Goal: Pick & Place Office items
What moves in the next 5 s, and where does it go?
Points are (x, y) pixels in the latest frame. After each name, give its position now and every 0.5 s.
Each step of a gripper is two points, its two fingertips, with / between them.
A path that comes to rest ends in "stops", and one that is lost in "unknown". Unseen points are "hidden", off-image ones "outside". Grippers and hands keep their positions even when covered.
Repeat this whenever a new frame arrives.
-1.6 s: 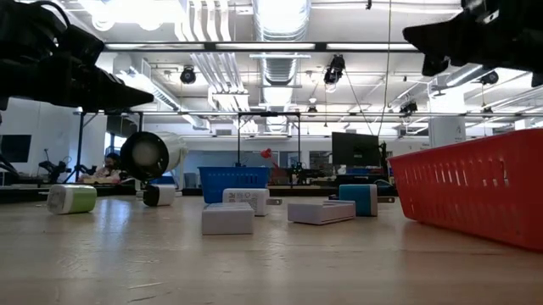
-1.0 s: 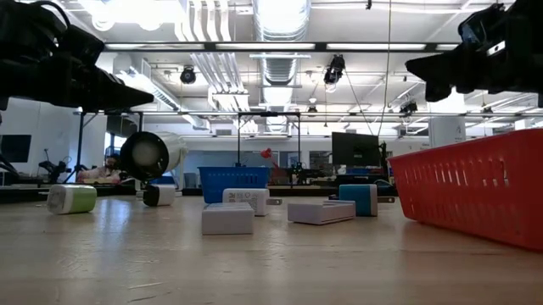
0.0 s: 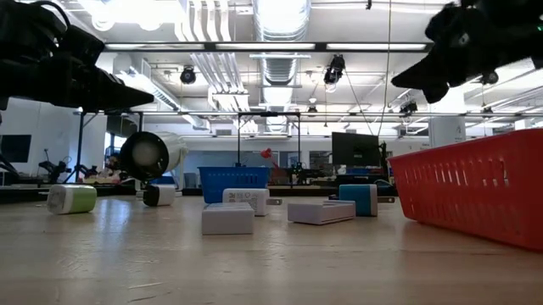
flat black device: (347, 198) (347, 198) (347, 198) (347, 198) (347, 198) (345, 171) (342, 144) (344, 107) (376, 73) (402, 47) (403, 45)
left gripper: (154, 99)/(151, 97) (154, 100)/(151, 97) (154, 100)/(151, 97) (154, 101)/(151, 98) (154, 102)/(151, 99) (154, 102)/(151, 99) (154, 102)/(151, 99) (154, 102)/(151, 99) (154, 101)/(152, 99) (156, 92)/(153, 90) (163, 56)/(161, 55)
right gripper: (391, 82)/(394, 80) (378, 122)/(382, 120) (366, 162)/(371, 160) (360, 181)/(371, 181) (357, 197)/(374, 197) (354, 173)/(367, 173) (351, 149)/(360, 150) (354, 114)/(360, 115) (379, 85)/(383, 82) (400, 63)/(403, 57) (403, 61)/(405, 55)

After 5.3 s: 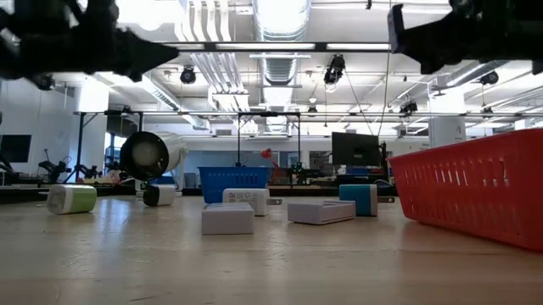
flat black device: (396, 29) (370, 13) (349, 20) (331, 27) (323, 29) (321, 28) (321, 28) (302, 21) (257, 11) (214, 5) (174, 6)
left gripper: (179, 52)/(176, 53) (247, 29)/(245, 33) (316, 19)/(308, 32) (326, 8)/(323, 27) (330, 5)/(328, 24) (330, 8)/(328, 23) (329, 10)/(328, 21) (309, 7)/(308, 15) (265, 2)/(263, 4) (222, 0)/(220, 0) (181, 4)/(180, 4)
right gripper: (396, 45)/(399, 38) (369, 28)/(371, 21) (348, 36)/(350, 29) (330, 42)/(331, 35) (321, 44)/(323, 37) (319, 43)/(322, 35) (321, 40)/(323, 28) (343, 35)/(346, 21) (387, 28)/(390, 19) (415, 27)/(416, 22) (424, 41)/(424, 35)

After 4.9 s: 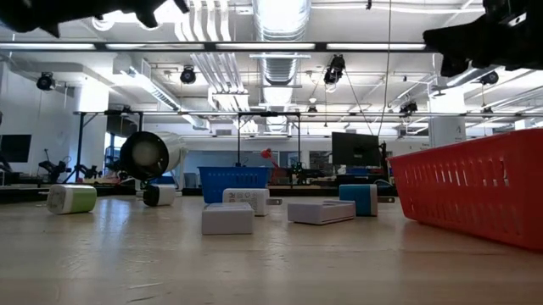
flat black device: (179, 0) (156, 29) (133, 59) (132, 60) (143, 34) (203, 57) (234, 125) (238, 158) hidden hidden hidden
left gripper: (186, 0)/(184, 0) (163, 21)/(161, 22) (141, 42)/(138, 43) (139, 42)/(137, 44) (143, 20)/(143, 23) (210, 42)/(208, 45) (247, 115)/(244, 117) (253, 158)/(249, 159) (254, 169)/(249, 170) (249, 171)/(243, 171) (243, 98)/(237, 100)
right gripper: (423, 40)/(424, 34) (425, 44)/(425, 38) (426, 48)/(427, 43) (426, 48)/(427, 43) (423, 52)/(425, 47) stops

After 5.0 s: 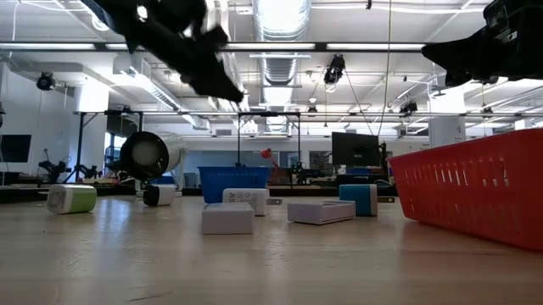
left gripper: (243, 98)/(237, 100) (193, 48)/(189, 51) (174, 56)/(171, 57) (163, 79)/(160, 78) (153, 96)/(151, 94) (152, 95)/(150, 93) (152, 95)/(149, 92) (151, 96)/(149, 94) stops
right gripper: (421, 53)/(423, 47) (421, 53)/(423, 47) (421, 53)/(423, 48) (421, 54)/(423, 49) (421, 56)/(422, 50) (419, 58)/(421, 53) (418, 58)/(419, 54) (426, 95)/(431, 94) (453, 123)/(472, 116) (481, 155)/(524, 150) (490, 177)/(541, 179)

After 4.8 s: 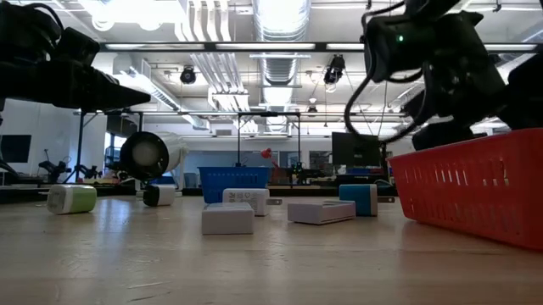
teal and white charger: hidden hidden hidden hidden hidden hidden (398, 1) (421, 8) (428, 19) (430, 16) (433, 9)
red plastic basket: (479, 188) (484, 188) (490, 187) stops
right gripper: (488, 175)/(541, 176) (494, 182)/(541, 183) (500, 188)/(539, 189) (510, 161)/(541, 159) outside outside (395, 1)/(402, 0) (418, 8)/(425, 3) (427, 19)/(434, 12) (428, 17)/(437, 10) (429, 10)/(440, 4)

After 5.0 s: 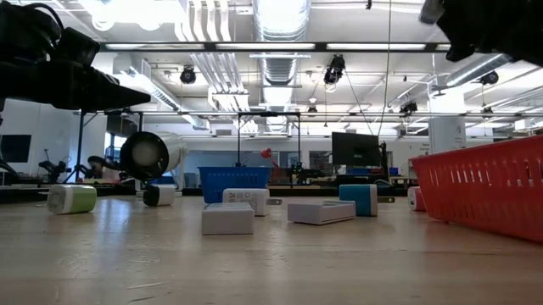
teal and white charger: (433, 9) (446, 29) (459, 49) (473, 69) (493, 119) (513, 168) (521, 188) stops
right gripper: (429, 10)/(440, 4) (437, 31)/(456, 25) (445, 53)/(473, 47) (452, 74)/(490, 68) (472, 115)/(512, 111) (491, 157)/(534, 154) outside outside outside (431, 0)/(440, 0) (430, 19)/(433, 16)

